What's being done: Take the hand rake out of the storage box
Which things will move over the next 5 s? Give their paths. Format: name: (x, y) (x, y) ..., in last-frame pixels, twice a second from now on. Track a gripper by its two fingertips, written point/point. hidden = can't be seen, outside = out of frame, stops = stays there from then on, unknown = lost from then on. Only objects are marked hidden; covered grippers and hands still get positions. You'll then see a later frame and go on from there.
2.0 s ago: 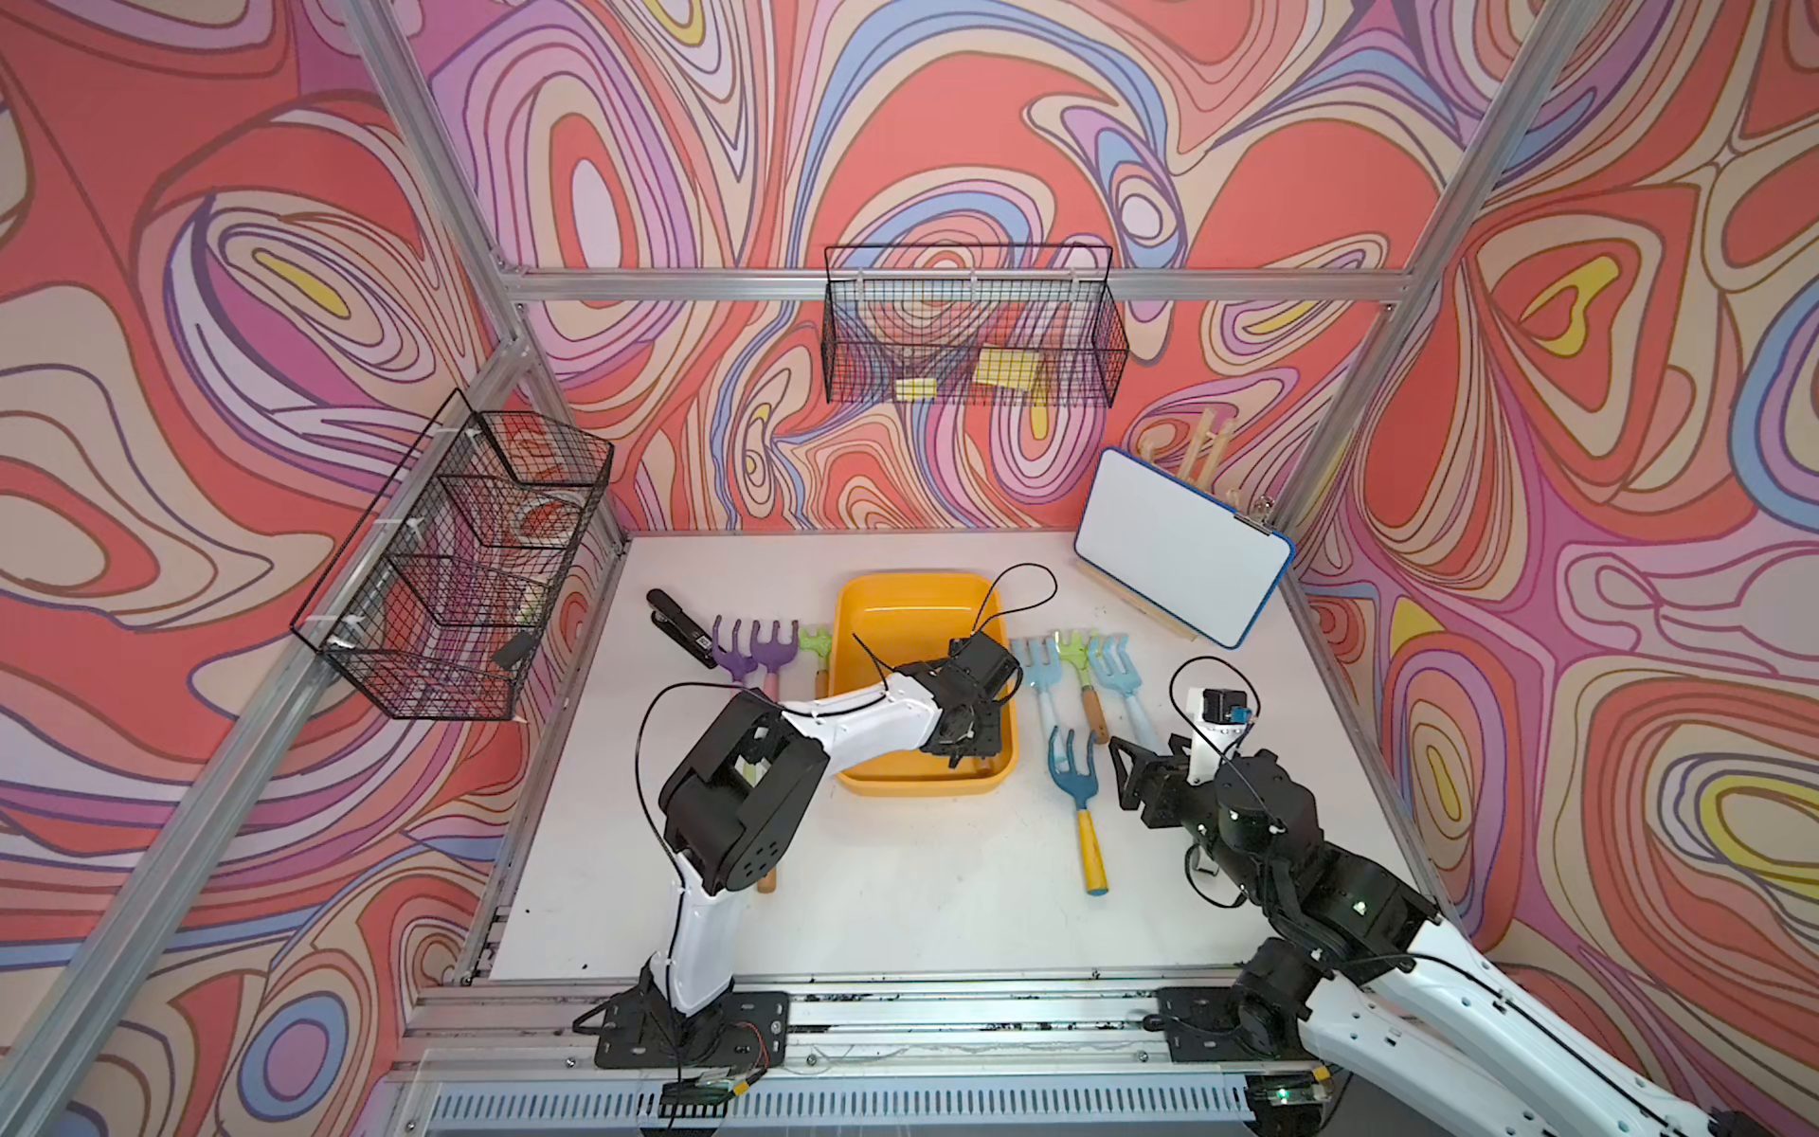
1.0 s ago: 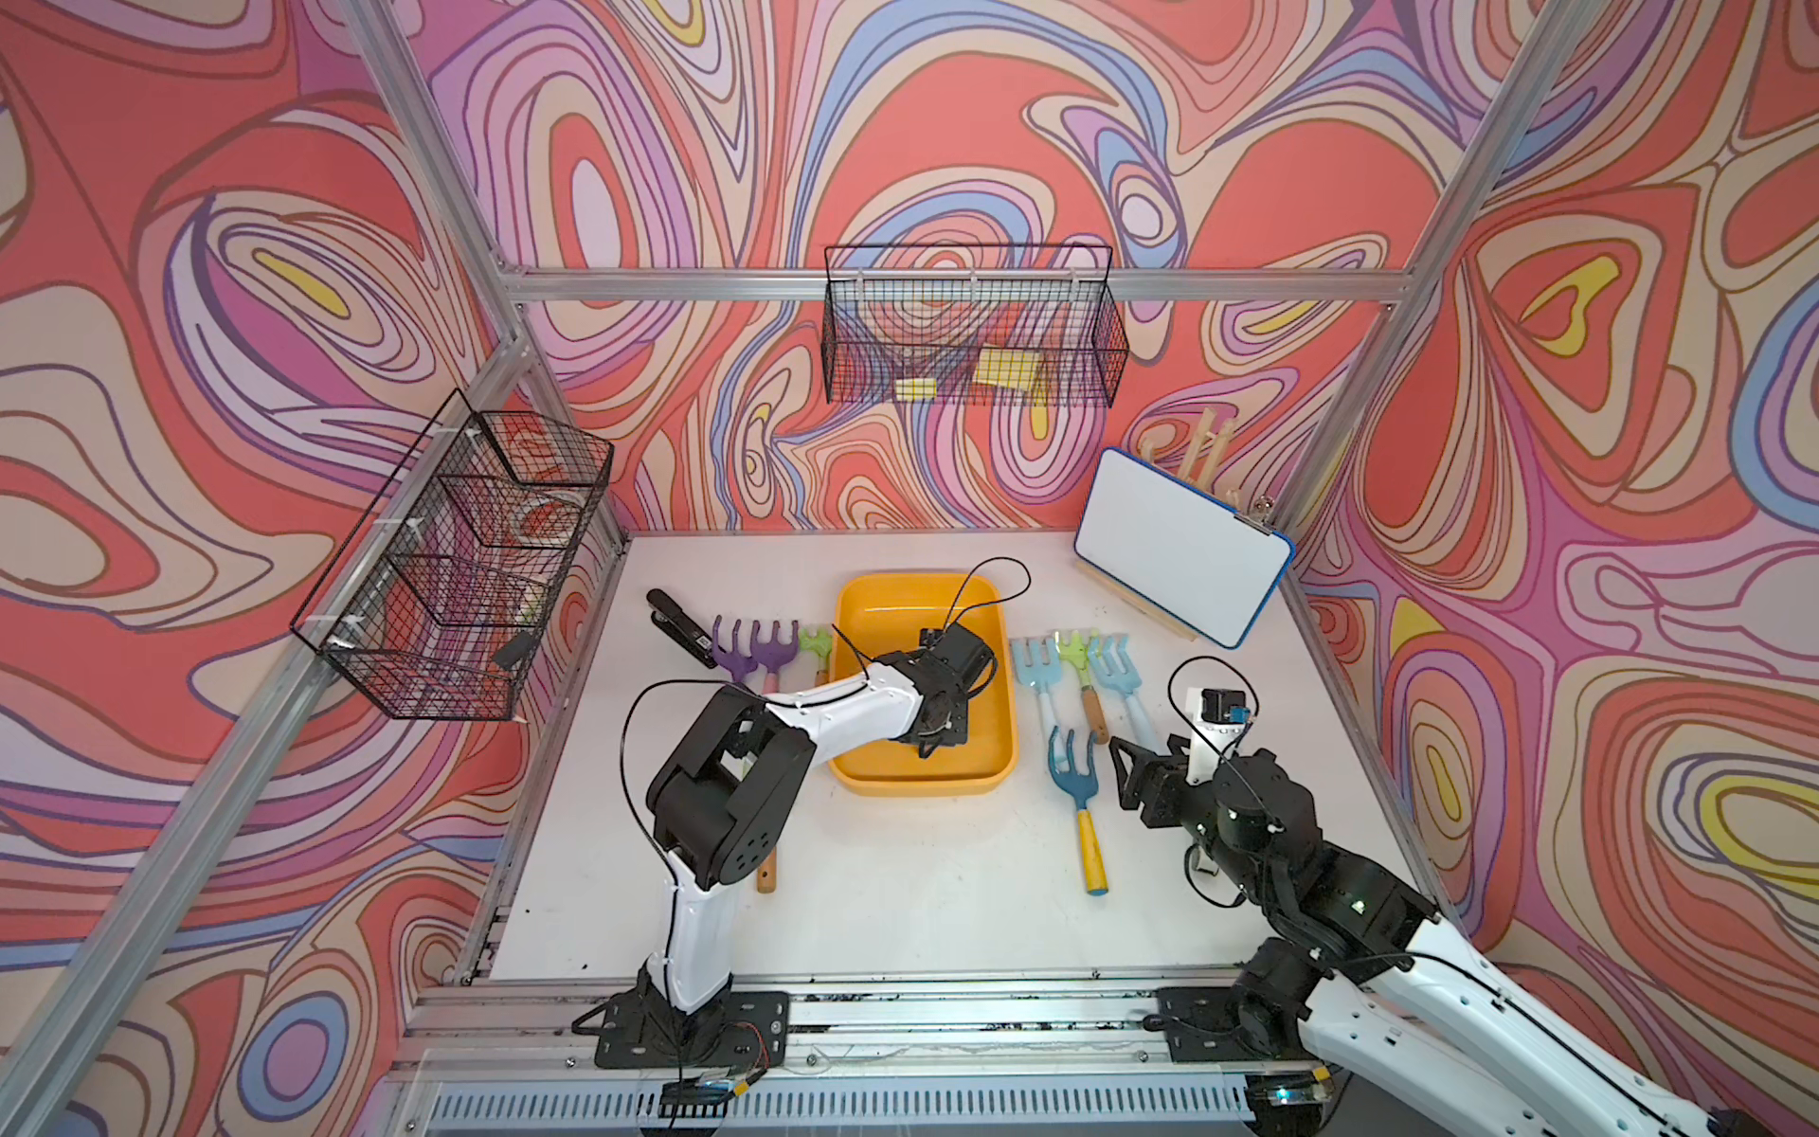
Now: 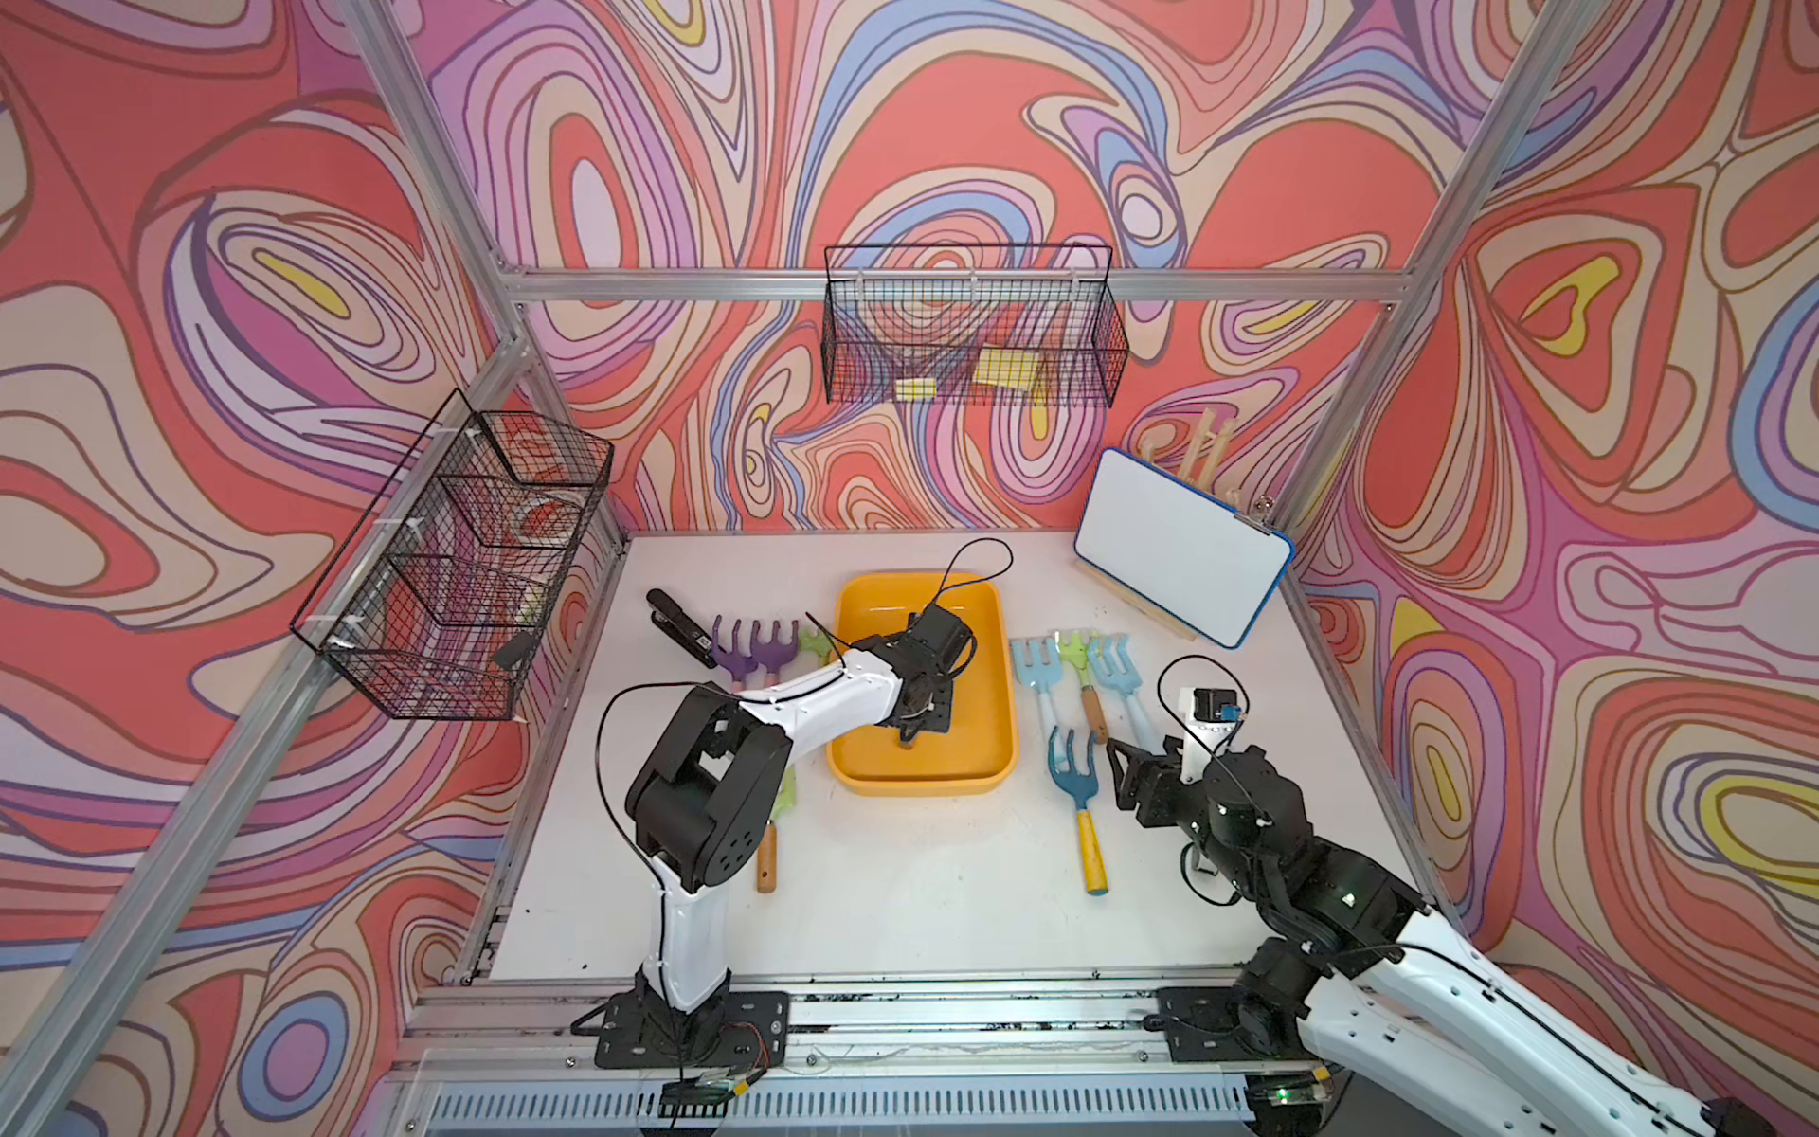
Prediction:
green hand rake with wooden handle: (929, 691) (931, 691) (931, 691) (927, 693) (919, 694) (906, 689) (915, 695) (932, 718) (949, 747) (965, 776) (979, 804)
robot's left gripper: (899, 709)/(936, 712) (908, 716)/(938, 721) (910, 715)/(932, 719) (909, 714)/(925, 717) (900, 715)/(915, 719) (894, 700)/(910, 705) (900, 708)/(916, 715) (911, 735)/(926, 745) (936, 756)/(950, 769) (935, 790)/(947, 805) (941, 824)/(953, 839)

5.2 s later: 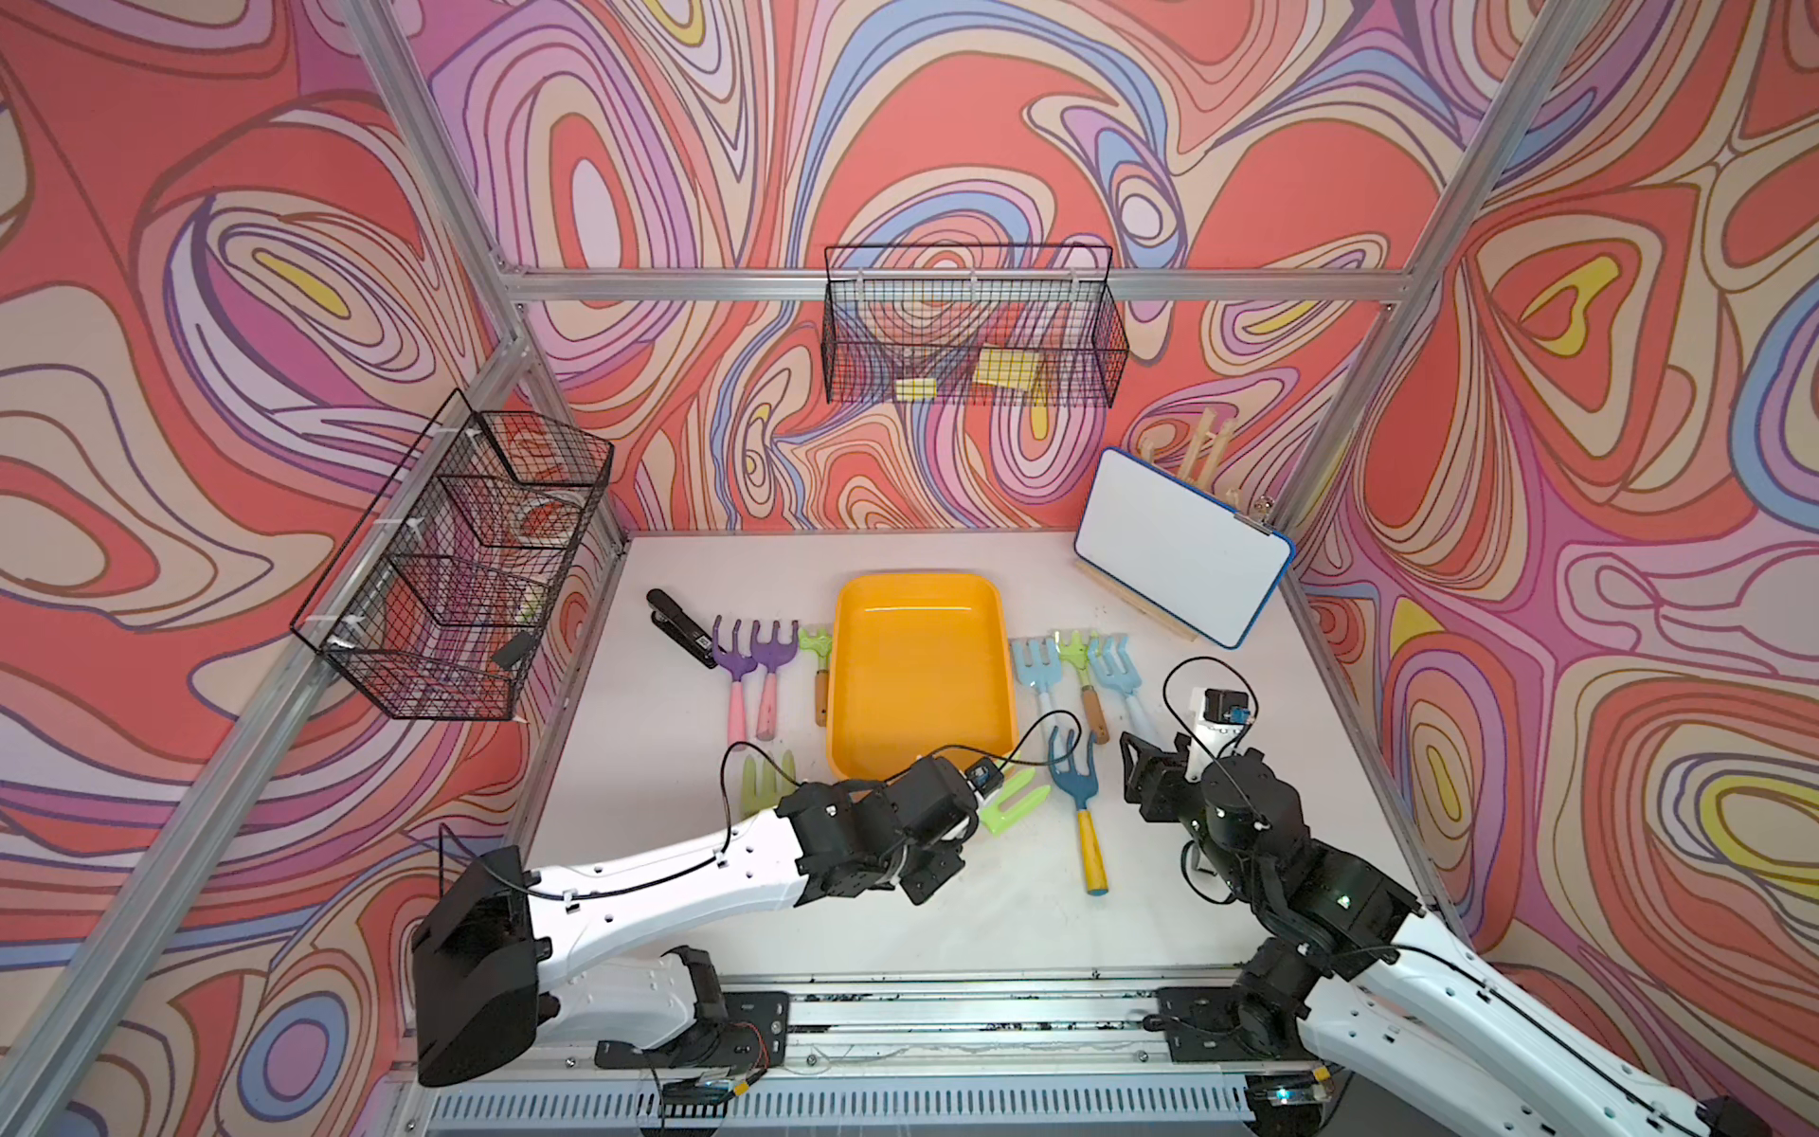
green hand rake with wooden handle: (983, 816) (992, 830) (988, 843) (983, 856) (966, 844) stops
robot's left gripper: (939, 831)/(950, 847) (948, 840)/(959, 857) (945, 852)/(955, 868) (948, 855)/(957, 871) (934, 851)/(944, 867) (934, 856)/(943, 871) (935, 854)/(945, 869) (931, 847)/(946, 870) (931, 805)/(952, 831) (903, 746)/(933, 765) (824, 678)/(863, 687)
robot's right gripper: (1124, 736)/(1177, 738) (1123, 737)/(1176, 739) (1122, 738)/(1176, 741) (1123, 738)/(1177, 741) (1121, 739)/(1176, 742) (1121, 738)/(1176, 741) (1119, 739)/(1174, 742) (1119, 739)/(1174, 742) (1111, 739)/(1181, 742) (1098, 728)/(1173, 726) (1058, 646)/(1133, 638)

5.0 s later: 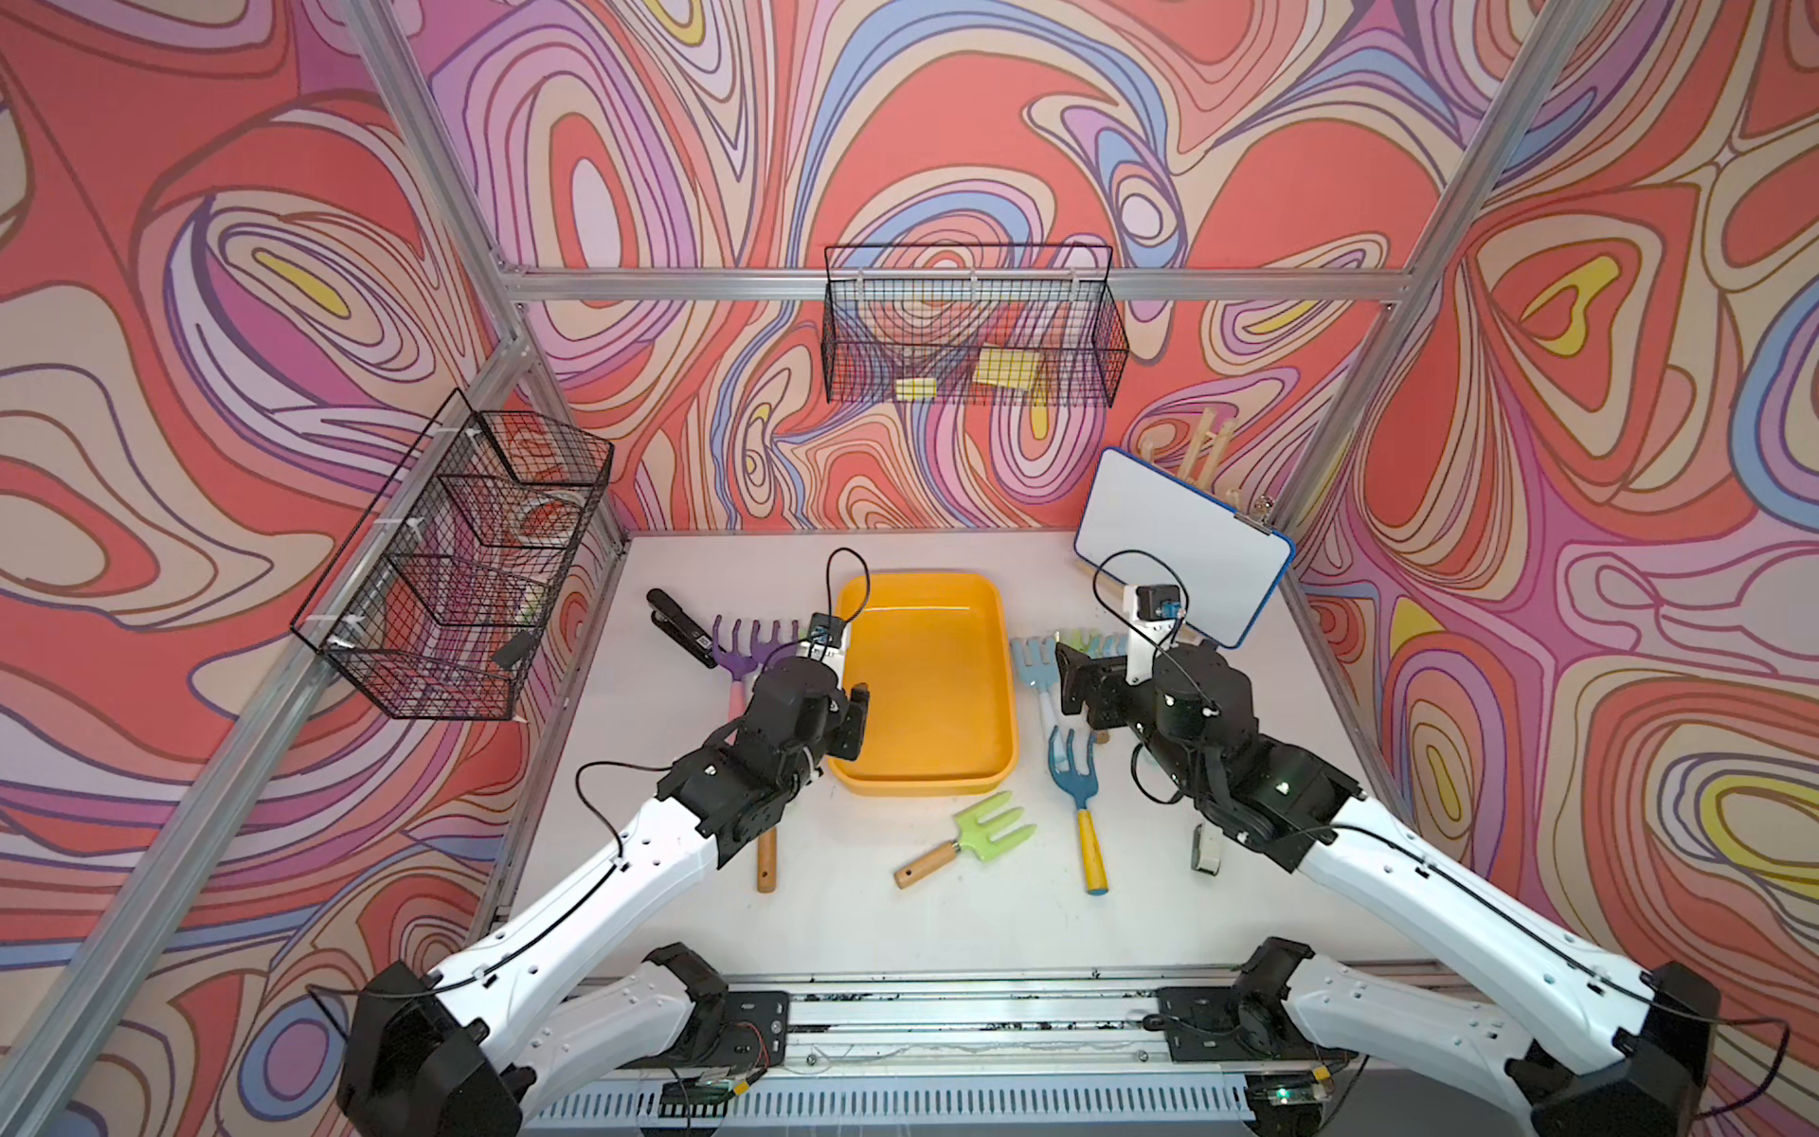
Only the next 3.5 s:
robot's left gripper: (824, 678)/(863, 687) (702, 650)/(759, 648) (702, 699)/(752, 695) (703, 699)/(759, 696) (700, 694)/(765, 692) (708, 680)/(774, 680) stops
robot's right gripper: (1058, 646)/(1133, 638) (1104, 588)/(1179, 588) (1139, 640)/(1209, 638) (1156, 659)/(1224, 665) stops

